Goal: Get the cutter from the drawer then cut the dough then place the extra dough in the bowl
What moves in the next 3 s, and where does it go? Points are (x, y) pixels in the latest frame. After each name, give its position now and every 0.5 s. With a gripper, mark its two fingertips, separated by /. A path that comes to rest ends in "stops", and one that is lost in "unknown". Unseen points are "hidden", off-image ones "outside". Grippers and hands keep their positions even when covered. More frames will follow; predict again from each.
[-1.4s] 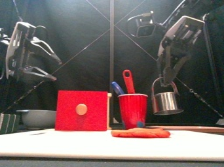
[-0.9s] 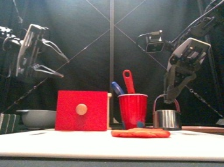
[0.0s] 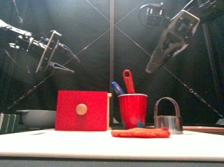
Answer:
robot's left gripper: (69, 72)/(77, 58) (76, 82)/(79, 79) (83, 97)/(86, 95) (87, 103)/(90, 100) stops
robot's right gripper: (158, 62)/(151, 74) (115, 52)/(112, 60) (72, 70)/(72, 72) (53, 85)/(55, 86) (57, 93)/(59, 93) (56, 96)/(58, 96) (56, 98)/(58, 97)

